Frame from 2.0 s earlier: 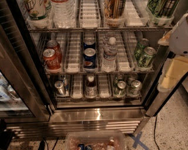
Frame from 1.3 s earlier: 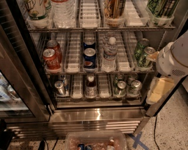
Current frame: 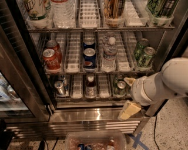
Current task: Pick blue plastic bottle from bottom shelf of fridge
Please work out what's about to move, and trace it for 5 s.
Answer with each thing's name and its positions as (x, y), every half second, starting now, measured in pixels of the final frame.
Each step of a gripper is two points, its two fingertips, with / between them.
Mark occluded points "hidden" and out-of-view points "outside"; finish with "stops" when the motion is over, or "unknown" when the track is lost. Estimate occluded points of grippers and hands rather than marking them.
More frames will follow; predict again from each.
robot gripper: (120, 119)/(124, 79) (115, 120)/(120, 82) (110, 121)/(116, 84) (102, 122)/(112, 88) (94, 124)/(108, 92) (89, 123)/(103, 93) (87, 124)/(103, 93) (82, 118)/(102, 92) (77, 111)/(100, 89) (76, 108)/(101, 89) (77, 107)/(105, 92)

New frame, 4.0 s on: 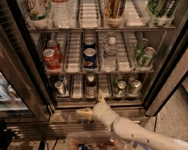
robot gripper: (77, 111)/(100, 89) (76, 108)/(101, 89) (77, 107)/(105, 92) (78, 108)/(108, 94) (78, 104)/(108, 93) (78, 100)/(106, 89) (80, 95)/(102, 86) (82, 91)/(100, 85) (82, 90)/(100, 85) (82, 88)/(100, 84) (83, 87)/(98, 84)

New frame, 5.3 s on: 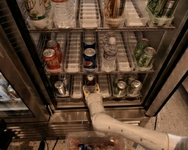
plastic bottle with blue label and dark drink: (91, 86) (91, 87) (91, 87) (91, 87) (91, 87) (91, 87) (91, 86) (88, 84) (88, 83) (90, 87) (93, 90)
robot gripper: (84, 86)/(97, 84) (84, 86)/(97, 84) (84, 86)/(97, 84) (84, 87)/(97, 84) (84, 86)/(97, 84) (83, 86)/(97, 83) (83, 86)/(97, 83) (80, 86)/(95, 81) (80, 86)/(95, 81) (82, 91)/(97, 85) (84, 96)/(100, 91)

